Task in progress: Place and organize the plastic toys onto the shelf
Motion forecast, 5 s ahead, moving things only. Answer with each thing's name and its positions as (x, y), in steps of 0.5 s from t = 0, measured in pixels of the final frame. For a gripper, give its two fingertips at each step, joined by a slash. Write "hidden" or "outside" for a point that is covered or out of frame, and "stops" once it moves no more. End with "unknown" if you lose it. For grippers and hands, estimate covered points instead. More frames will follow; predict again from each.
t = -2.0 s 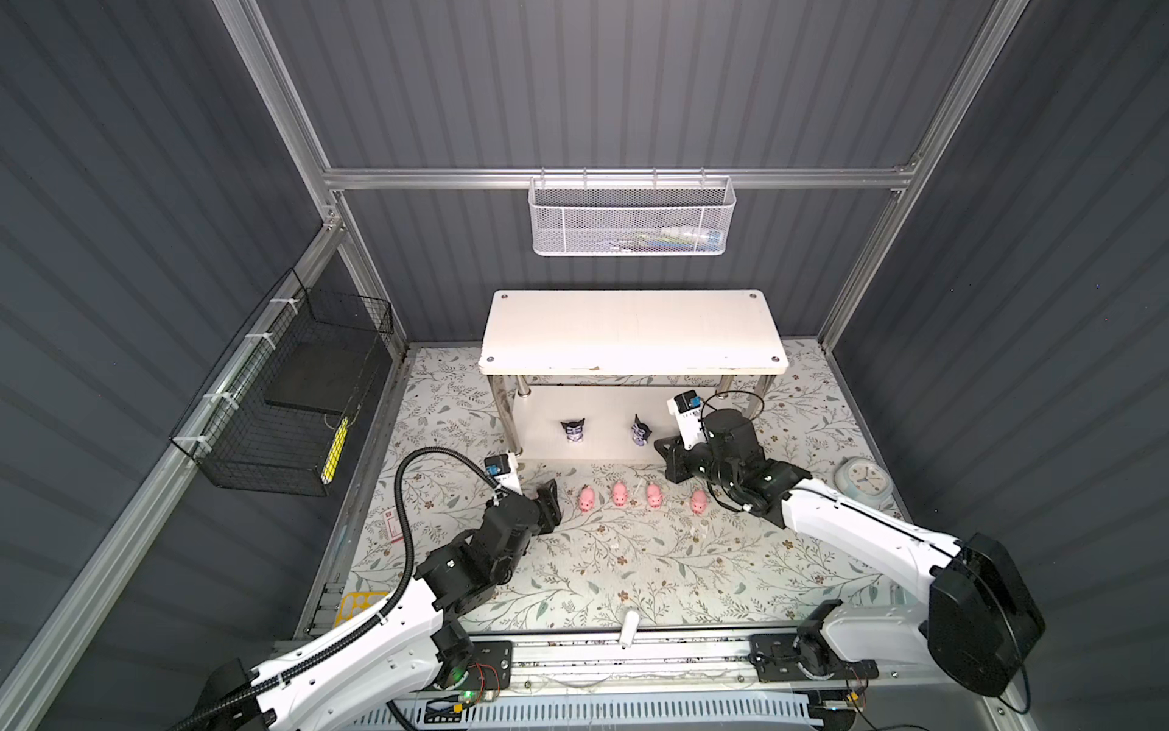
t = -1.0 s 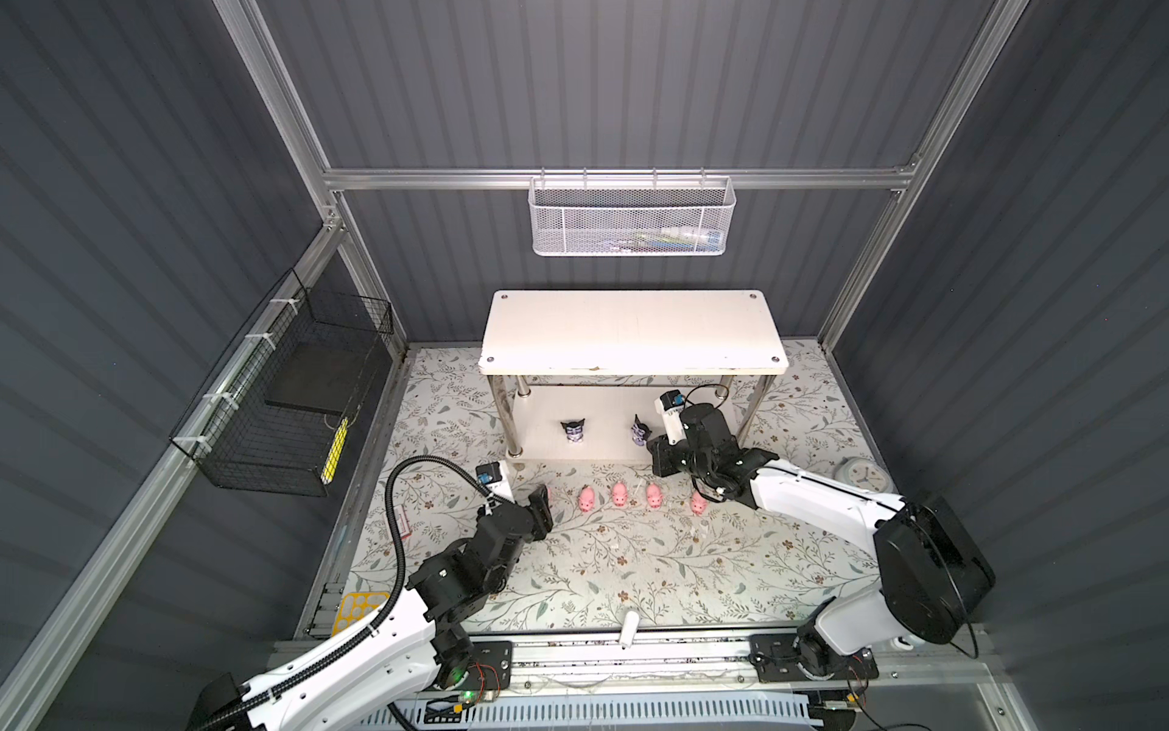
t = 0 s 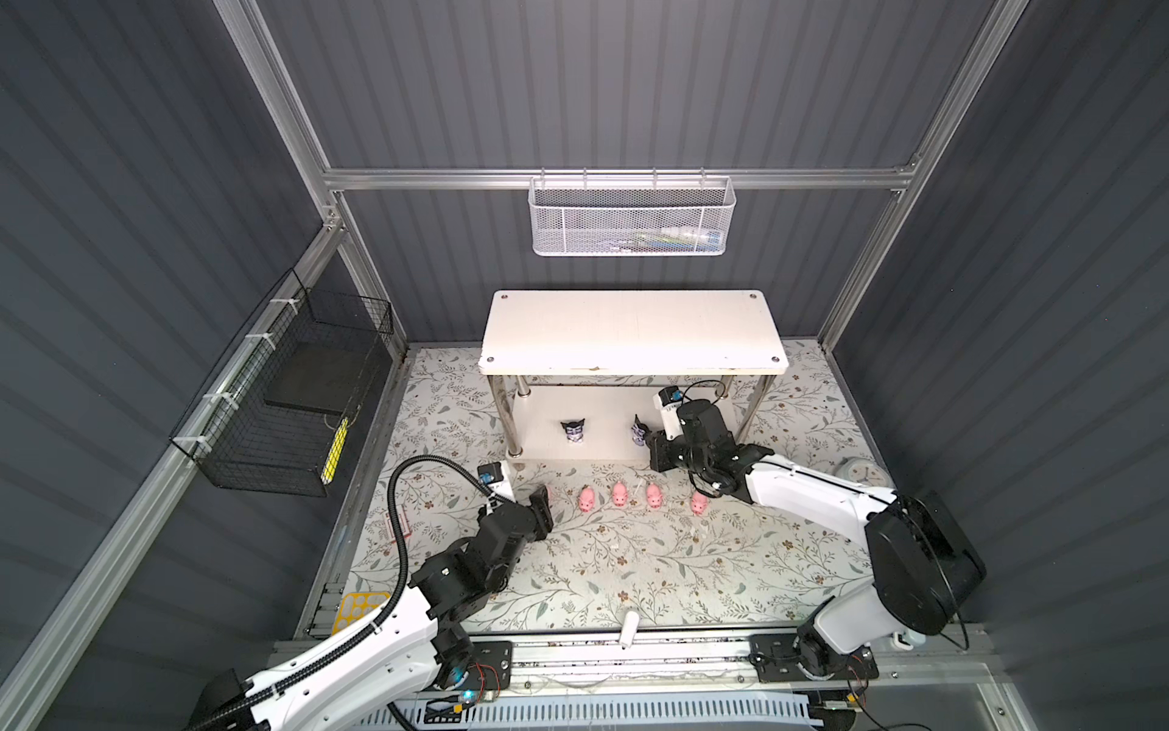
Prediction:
robot's right gripper: (647, 438)/(648, 438) (649, 437)/(649, 437) (647, 433)/(648, 433) (649, 431)/(649, 431) (650, 430)/(650, 430) (652, 429)/(652, 429) (652, 429)/(652, 429) (656, 429)/(656, 429) (657, 435)/(657, 435) (666, 495)/(679, 491) (694, 506)/(729, 510)

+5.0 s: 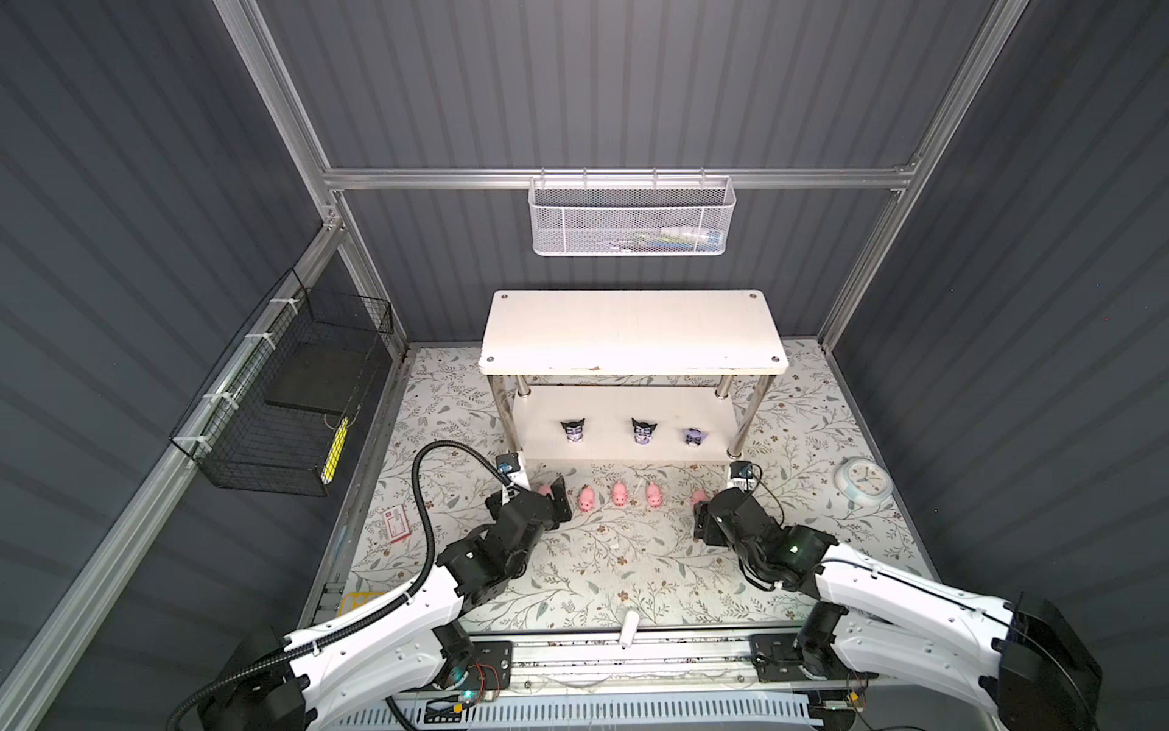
pink pig toy: (698, 501) hidden hidden hidden hidden hidden (734, 492) (762, 442) (753, 379) (748, 334) (743, 328)
robot's right gripper: (694, 506)/(729, 510) (688, 504)/(721, 508) (684, 500)/(711, 504) (686, 501)/(703, 503) (691, 501)/(701, 503) (702, 508)/(711, 509) (723, 497)/(732, 497) (754, 453)/(764, 451) (736, 391)/(747, 387) (737, 339)/(747, 336) (734, 337)/(744, 335)

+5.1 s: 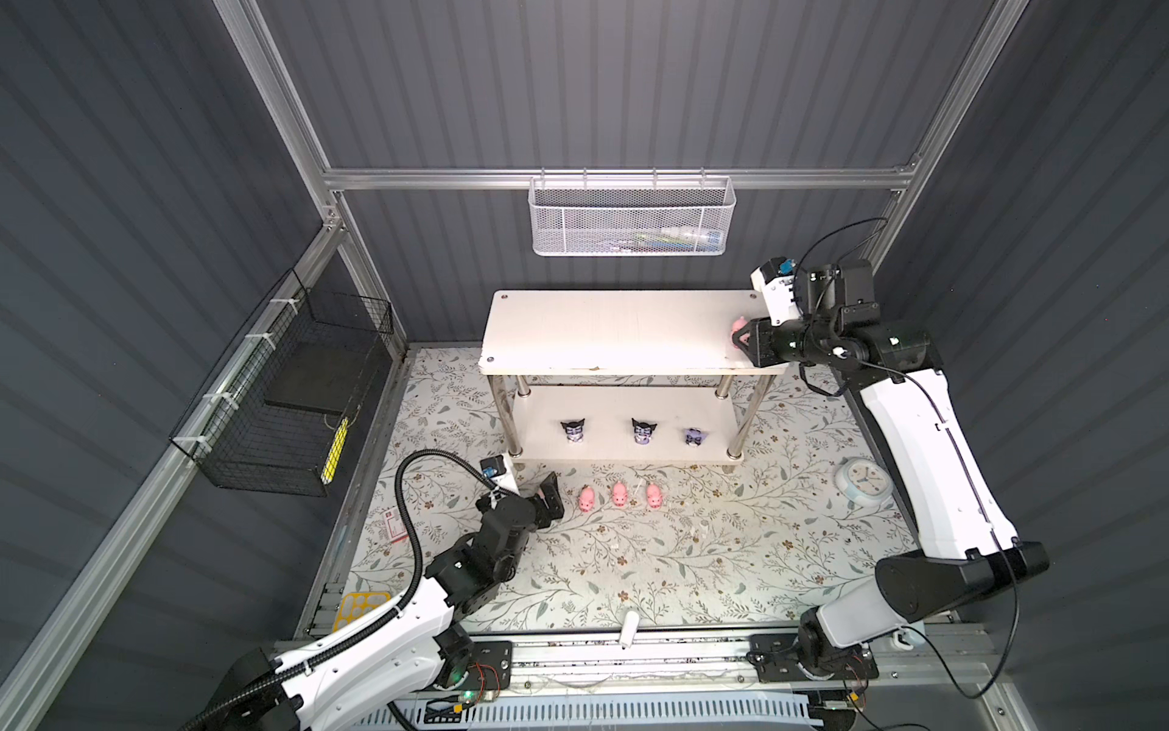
robot's right gripper: (733, 338)/(743, 336) (729, 336)/(742, 333) (728, 334)/(748, 331) (747, 359)/(770, 351) (695, 484)/(713, 470) (656, 518)/(680, 504) (641, 506)/(670, 494) (639, 502)/(665, 492) (641, 497)/(662, 490) stops

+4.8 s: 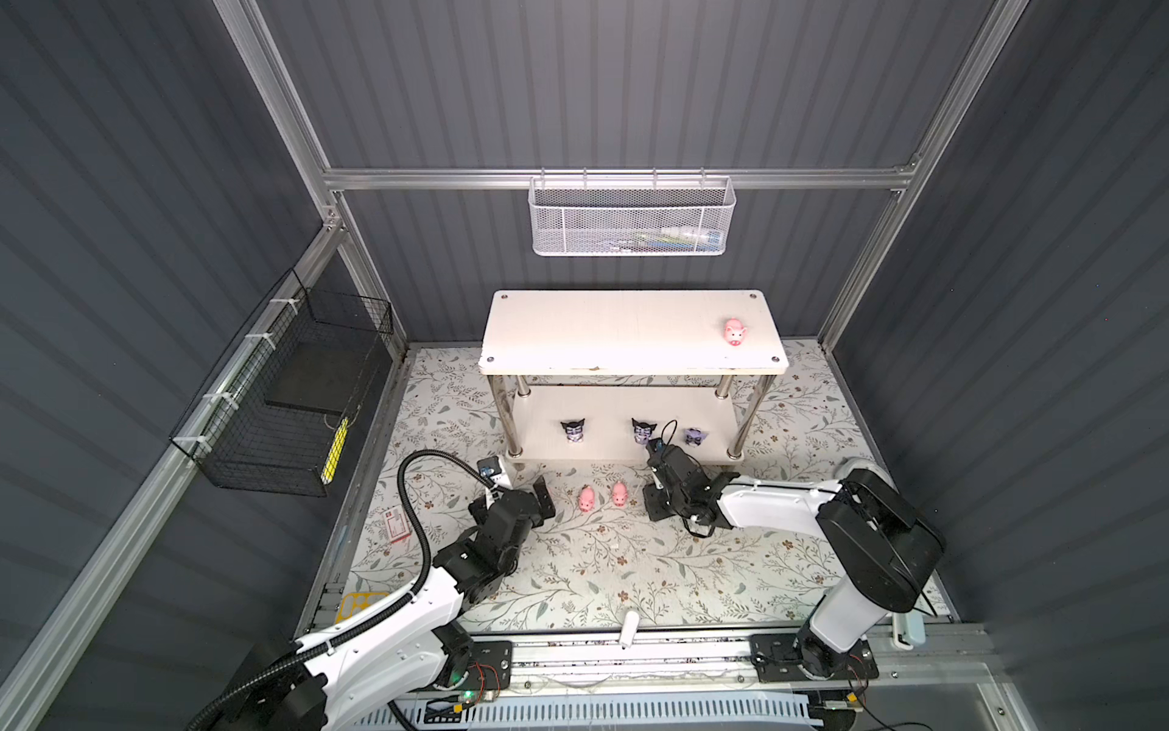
pink pig toy: hidden hidden (703, 490) (709, 404) hidden hidden hidden hidden (690, 331) stops
robot's right gripper: (645, 495)/(656, 492) (655, 491)/(665, 488) (692, 496)/(703, 492) (694, 416)/(707, 410) (685, 350)/(699, 347) (683, 338)/(697, 335) (680, 331)/(694, 329) (677, 327)/(701, 322) (684, 315)/(713, 309) (685, 427)/(708, 405) (633, 502)/(654, 484)

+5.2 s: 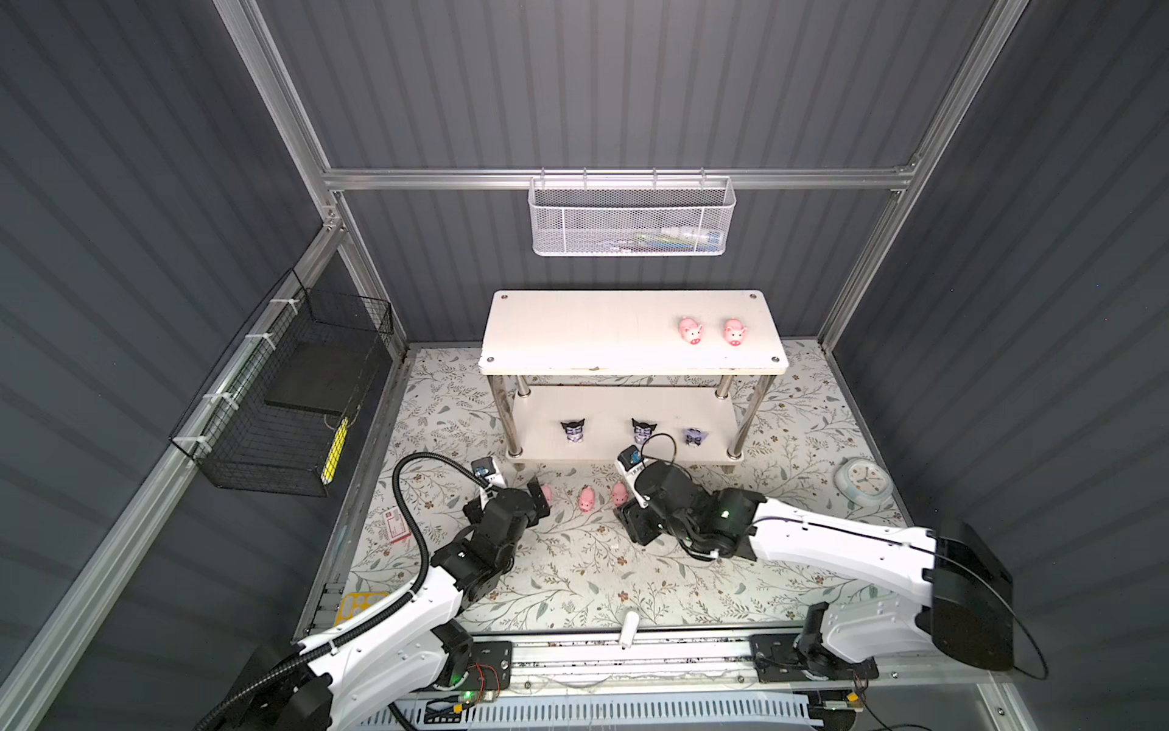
pink pig toy: (619, 493) hidden hidden hidden hidden hidden hidden hidden hidden (630, 416) (648, 356)
robot's right gripper: (613, 510)/(635, 494) (605, 503)/(631, 493) (604, 497)/(631, 489) (603, 498)/(628, 490) (604, 497)/(626, 491) (607, 497)/(625, 492) (610, 495)/(622, 492) (617, 498)/(629, 494) (623, 522)/(636, 515) (607, 431)/(621, 424) (634, 352)/(650, 348)

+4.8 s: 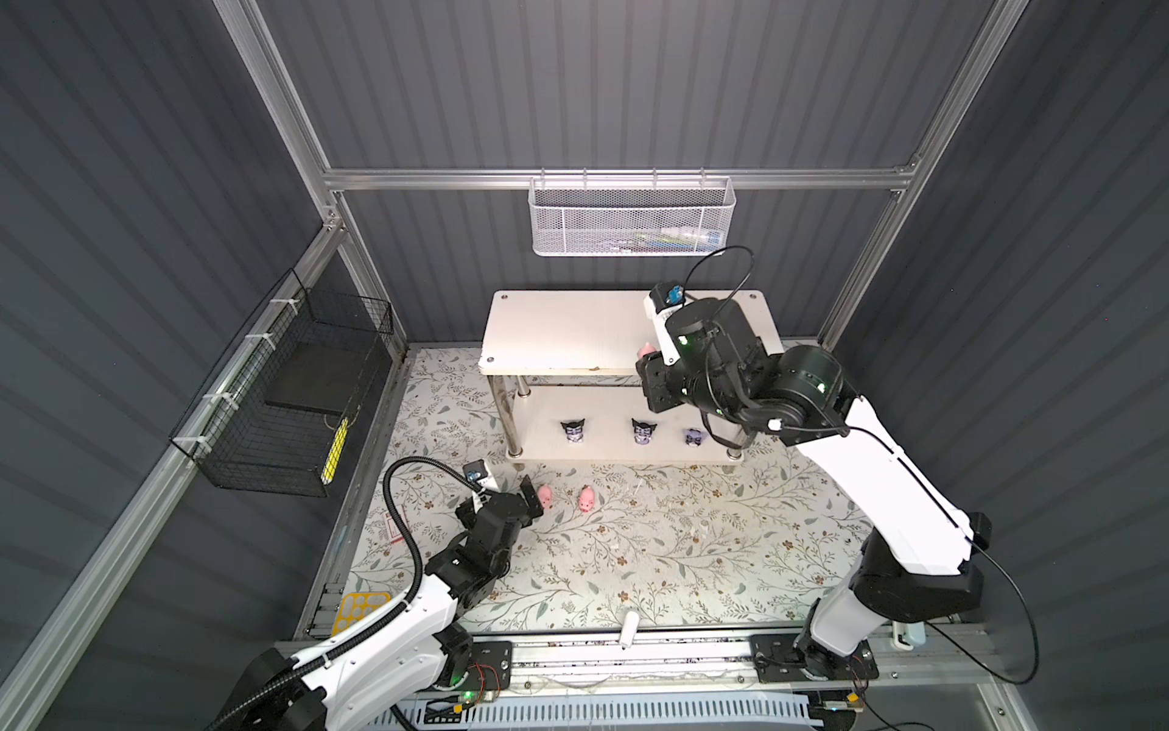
pink pig toy: (648, 356) hidden hidden hidden hidden hidden hidden (643, 329) stops
robot's left gripper: (482, 493)/(527, 478) (481, 495)/(526, 480) (482, 496)/(527, 481) (481, 496)/(526, 481) (480, 499)/(525, 484) (480, 499)/(524, 484) (478, 501)/(523, 485) (485, 503)/(530, 490) (498, 503)/(542, 495) (510, 498)/(548, 492) (517, 497)/(553, 491)
robot's right gripper: (632, 369)/(648, 364) (631, 340)/(646, 336) (634, 337)/(649, 333) (635, 333)/(651, 329) (628, 335)/(650, 330) (627, 328)/(656, 322) (631, 345)/(662, 330) (667, 469)/(685, 443) (641, 532)/(657, 514) (635, 534)/(650, 518) (633, 536)/(648, 520)

